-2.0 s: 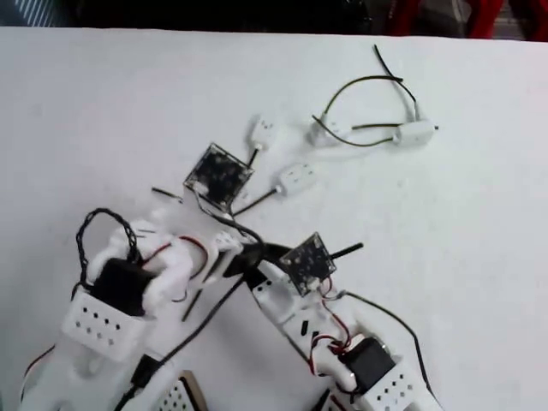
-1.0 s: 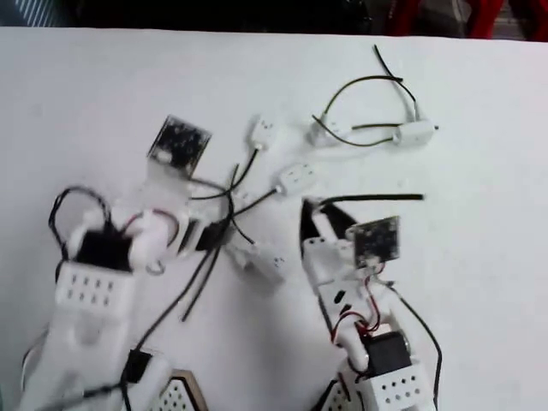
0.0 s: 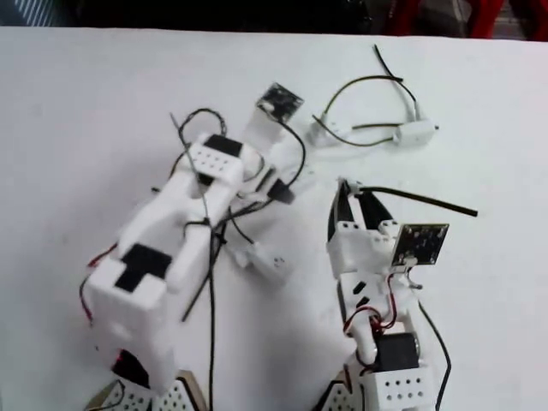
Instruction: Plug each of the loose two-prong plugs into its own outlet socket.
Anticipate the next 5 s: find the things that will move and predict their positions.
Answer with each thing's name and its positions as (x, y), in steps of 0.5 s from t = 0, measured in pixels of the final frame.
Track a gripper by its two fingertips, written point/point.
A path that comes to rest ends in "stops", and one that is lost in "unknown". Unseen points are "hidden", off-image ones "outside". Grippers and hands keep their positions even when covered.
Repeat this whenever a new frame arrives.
white outlet socket with black cord: (295, 178) (294, 167) (294, 166) (281, 173) (266, 185) (265, 196) (263, 205) stops
white two-prong plug with black cord: (348, 185) (348, 185) (348, 185) (348, 185) (348, 185) (348, 185) (342, 185) (307, 185) (278, 186) (273, 190) (274, 192)
white two-prong plug with black cord: (238, 203) (238, 203) (238, 203) hidden hidden hidden hidden hidden (191, 215) stops
left gripper: (292, 201)/(281, 176) (291, 186)/(279, 164) (283, 204)/(271, 171) (270, 196)/(261, 177) (253, 205)/(246, 190) (245, 216)/(239, 202) (232, 227)/(229, 216) (205, 241)/(202, 231) (182, 253)/(181, 244) stops
right gripper: (342, 182)/(354, 185) (342, 182)/(354, 185) (342, 182)/(354, 185) (342, 182)/(354, 185) (342, 182)/(354, 185) (342, 182)/(354, 185) (335, 182)/(347, 184) (300, 182)/(313, 181) (271, 184)/(285, 180) (266, 189)/(279, 184) (267, 190)/(281, 185)

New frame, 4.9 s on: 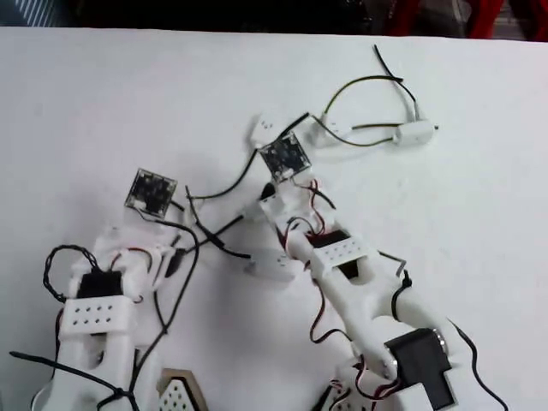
white outlet socket with black cord: (261, 205) (261, 205) (261, 203) (261, 203) (263, 210) (264, 209) (334, 162) (396, 156) (408, 166) stops
white two-prong plug with black cord: (274, 192) (275, 193) (274, 191) hidden hidden hidden hidden hidden hidden (426, 161) (426, 161)
left gripper: (182, 255)/(181, 247) (182, 255)/(181, 247) (182, 255)/(181, 247) (182, 255)/(181, 247) (182, 255)/(181, 247) (182, 255)/(181, 247) (182, 255)/(181, 247) (182, 255)/(181, 247) (176, 252)/(174, 244) (165, 247)/(163, 239) (165, 247)/(163, 239)
right gripper: (267, 189)/(281, 185) (269, 191)/(282, 186) (268, 191)/(282, 186) (269, 196)/(283, 191) (272, 203)/(286, 198) (273, 204)/(287, 199) (344, 158)/(359, 156) (406, 150)/(425, 153) (370, 183)/(396, 181) (285, 233)/(309, 220) (244, 264)/(263, 246)

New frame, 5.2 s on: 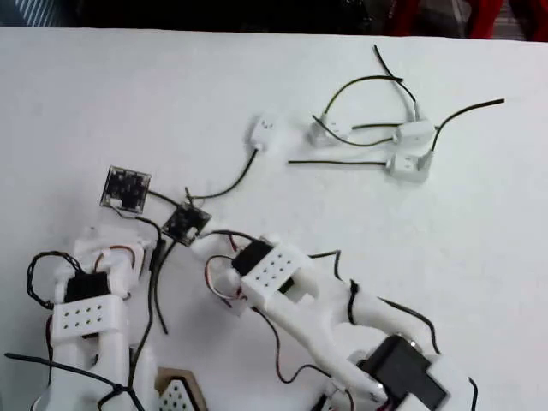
white two-prong plug with black cord: hidden hidden (231, 256) (233, 252) (237, 245) (304, 222) (331, 241) (333, 257) (327, 262) (303, 238) (278, 214)
left gripper: (165, 247)/(163, 239) (166, 247)/(163, 239) (166, 247)/(163, 239) (166, 247)/(164, 239) (166, 247)/(164, 239) (166, 247)/(163, 239) (165, 247)/(163, 239) (165, 247)/(163, 239) (166, 244)/(163, 236) (167, 230)/(163, 222) (168, 215)/(164, 208)
right gripper: (228, 277)/(245, 257) (227, 270)/(242, 254) (226, 263)/(239, 251) (227, 256)/(239, 246) (230, 250)/(242, 240) (297, 226)/(311, 218) (324, 244)/(338, 238) (326, 259)/(340, 253) (320, 264)/(334, 257) (295, 238)/(309, 232) (270, 212)/(284, 207)

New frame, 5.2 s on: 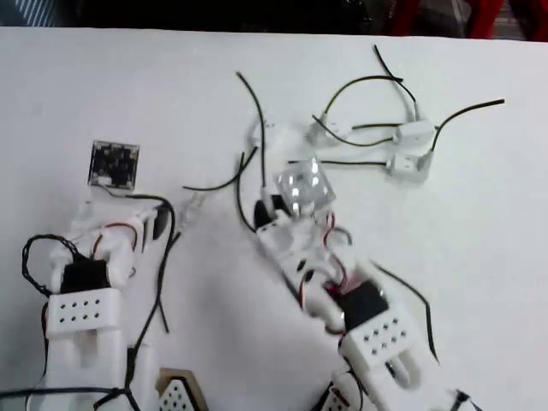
white outlet socket with black cord: (265, 130) (265, 130) (265, 130) (265, 130) (265, 130) (265, 130) (260, 128) (244, 130) (238, 131) (234, 156) (230, 187)
white two-prong plug with black cord: (268, 204) (253, 232) (238, 243) (291, 197) (325, 175) stops
left gripper: (169, 210)/(164, 203) (227, 207)/(223, 201) (254, 241)/(249, 234) (229, 211)/(225, 206) (240, 188)/(237, 179) (251, 174)/(244, 152) (252, 154)/(240, 132) (244, 140)/(231, 125) (242, 138)/(227, 124) (234, 165)/(221, 151) (225, 200)/(213, 185)
right gripper: (260, 202)/(274, 197) (244, 230)/(257, 223) (236, 246)/(247, 236) (283, 195)/(297, 197) (319, 172)/(331, 176) stops

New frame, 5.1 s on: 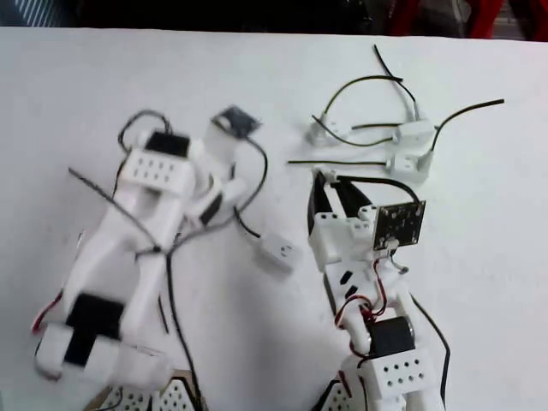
white outlet socket with black cord: (230, 193) (229, 229) (235, 248) (232, 248) hidden (210, 222) (201, 213) (206, 210) (207, 215) (220, 234) (223, 235)
white two-prong plug with black cord: (325, 175) (325, 175) (325, 175) (325, 177) (325, 178) (325, 178) (325, 178) (325, 178) (325, 178) (325, 178) (310, 188)
left gripper: (223, 206)/(211, 192) (218, 253)/(207, 237) (201, 256)/(195, 237) (236, 262)/(225, 242) (253, 271)/(238, 250) (230, 252)/(215, 225) (207, 227)/(194, 200) (207, 220)/(196, 197) (209, 230)/(197, 202) (226, 256)/(212, 224) (213, 254)/(203, 229)
right gripper: (319, 172)/(331, 176) (319, 172)/(331, 176) (319, 172)/(331, 176) (318, 175)/(331, 179) (318, 176)/(330, 180) (318, 176)/(330, 180) (318, 176)/(330, 180) (318, 176)/(330, 180) (318, 176)/(330, 180) (318, 176)/(330, 180) (303, 186)/(316, 188)

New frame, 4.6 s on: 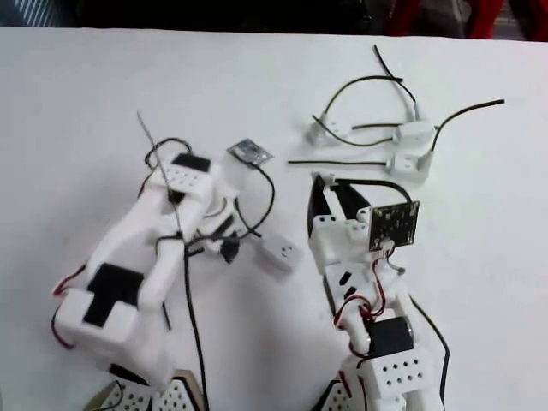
white two-prong plug with black cord: (325, 178) (303, 192) (264, 212) (240, 220) (236, 220) (236, 220) (237, 219) (236, 220) (241, 230) (237, 226) (236, 225)
left gripper: (230, 261)/(216, 229) (203, 249)/(195, 229) (161, 241)/(158, 232) (148, 243)/(144, 236) stops
right gripper: (318, 176)/(330, 180) (296, 191)/(309, 192) (256, 212)/(270, 208) (232, 221)/(246, 215) (228, 222)/(242, 215) (229, 222)/(242, 215) (229, 222)/(243, 215) (229, 223)/(242, 216) (234, 234)/(248, 227) (230, 229)/(244, 221) (230, 229)/(243, 221)

